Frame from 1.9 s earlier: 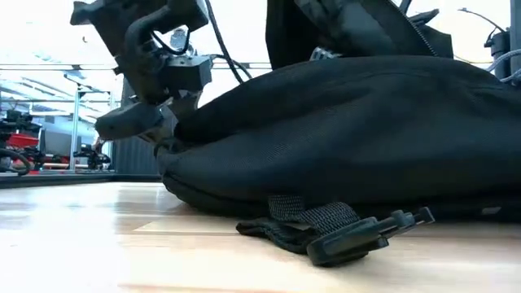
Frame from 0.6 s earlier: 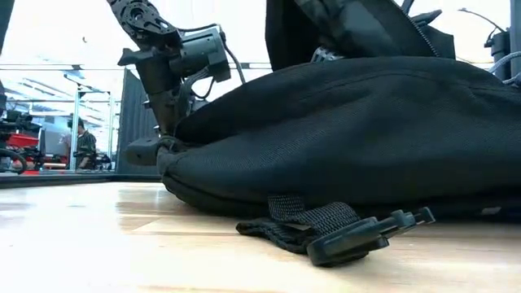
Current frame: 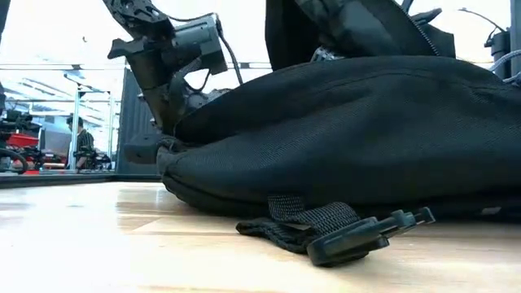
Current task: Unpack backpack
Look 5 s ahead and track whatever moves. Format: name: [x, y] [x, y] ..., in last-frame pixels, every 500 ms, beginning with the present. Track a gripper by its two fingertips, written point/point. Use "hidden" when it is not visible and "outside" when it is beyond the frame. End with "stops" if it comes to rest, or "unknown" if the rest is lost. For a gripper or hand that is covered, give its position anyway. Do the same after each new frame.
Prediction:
left gripper: [206, 177]/[213, 173] [229, 143]/[236, 139] [262, 117]/[268, 111] [296, 101]/[302, 95] [312, 98]/[320, 91] [310, 99]/[322, 90] [300, 93]/[318, 82] [267, 62]/[288, 49] [263, 54]/[269, 42] [294, 45]/[300, 38] [291, 56]/[296, 51]

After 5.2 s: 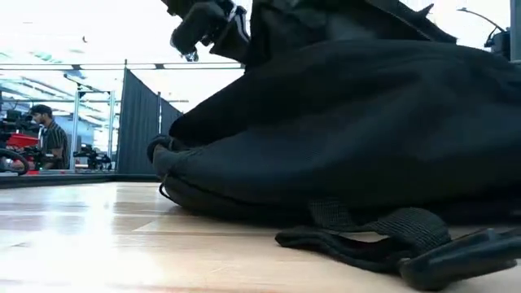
black backpack: [365, 122] [357, 126] [338, 125] [305, 124] [295, 125] [293, 126] [291, 123] [288, 122] [285, 124] [282, 127] [271, 128]
left gripper: [274, 73]/[278, 69] [267, 77]/[271, 72] [243, 69]/[247, 65] [229, 51]/[234, 47] [223, 47]/[227, 43] [220, 51]/[225, 47] [198, 37]/[204, 33] [186, 27]/[191, 23] [186, 24]/[192, 20] [186, 21]/[192, 17] [176, 32]/[184, 27]
right gripper: outside outside [446, 120]/[434, 106] [415, 91]/[405, 80] [414, 55]/[396, 43] [357, 71]/[342, 53] [369, 92]/[358, 80] [377, 104]/[367, 96] outside outside outside

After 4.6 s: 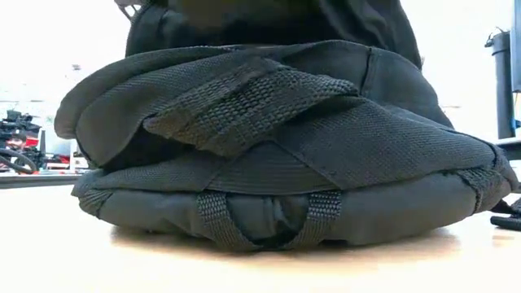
black backpack: [281, 128] [268, 128] [255, 128] [243, 129] [207, 123] [208, 122] [215, 124] [222, 129] [224, 130] stops
left gripper: [186, 20]/[192, 16] [174, 35]/[182, 29] [162, 49]/[172, 42] [151, 63]/[161, 55] [163, 53]/[180, 40] [200, 71]/[220, 60] [209, 78]/[225, 68] [213, 86]/[221, 79] [213, 88]/[220, 81] [217, 96]/[224, 89] [221, 96]/[228, 90]
right gripper: outside outside outside [217, 103]/[210, 96] [218, 92]/[212, 86] [228, 81]/[220, 74] [238, 75]/[228, 65] outside [252, 20]/[232, 15] [249, 76]/[224, 62] [244, 88]/[230, 79]

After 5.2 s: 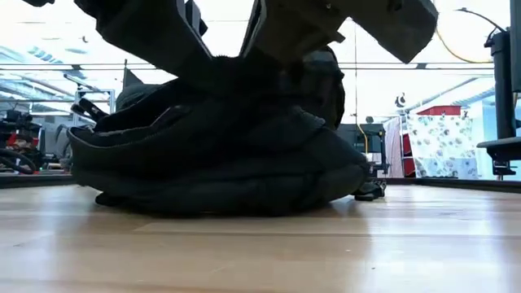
black backpack: [228, 132] [265, 132] [303, 133] [330, 133] [345, 133] [354, 133] [361, 133] [365, 132] stops
left gripper: [223, 95]/[230, 89] [194, 96]/[208, 86] [165, 97]/[187, 83] [163, 147]/[193, 115] [186, 172]/[210, 143] [203, 162]/[217, 146] [213, 154]/[222, 144] [218, 150]/[225, 143] stops
right gripper: [242, 88]/[234, 81] [302, 61]/[293, 56] [363, 35]/[353, 30] [389, 23]/[380, 18] [396, 16]/[387, 10] [376, 30]/[366, 22] [337, 60]/[326, 49] [302, 86]/[290, 74] [274, 108]/[263, 96] [245, 130]/[235, 118] [237, 137]/[229, 127]

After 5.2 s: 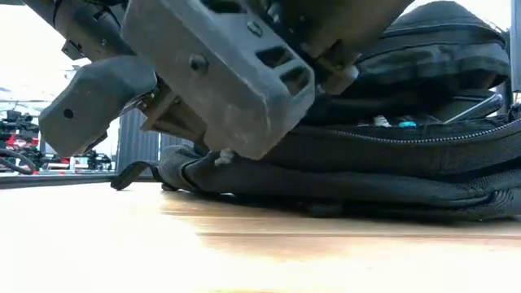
black backpack: [366, 131] [361, 132] [358, 131] [357, 132] [356, 132] [355, 133] [355, 133] [345, 133] [321, 134] [309, 134] [300, 134]
right gripper: [237, 139]/[230, 131] [239, 142]/[232, 135] [239, 142]/[233, 135] [247, 145]/[240, 138] [332, 141]/[325, 133] [401, 133]/[392, 123] [322, 149]/[314, 133] [254, 166]/[247, 146] [249, 174]/[243, 157] [257, 169]/[250, 156] [259, 169]/[252, 161]

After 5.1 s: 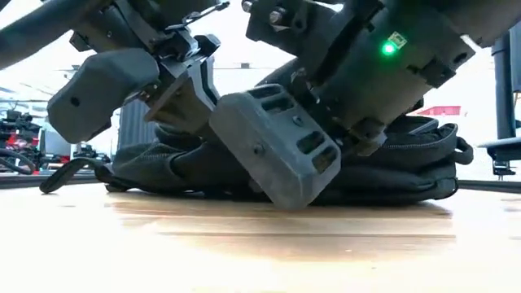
black backpack: [299, 134] [274, 137] [270, 139] [272, 141] [281, 140] [295, 138] [304, 136] [310, 134] [315, 137] [322, 136] [328, 133]
left gripper: [219, 143]/[228, 137] [217, 145]/[226, 138] [210, 153]/[220, 142] [202, 163]/[213, 147] [196, 145]/[212, 130] [191, 108]/[216, 98] outside outside [374, 118]/[383, 110] [327, 107]/[338, 95] [247, 89]/[263, 70]
right gripper: [259, 169]/[252, 162] [251, 167]/[245, 160] [317, 157]/[311, 151] [400, 146]/[395, 140] [459, 126]/[456, 120] [503, 101]/[502, 95] outside outside outside outside outside

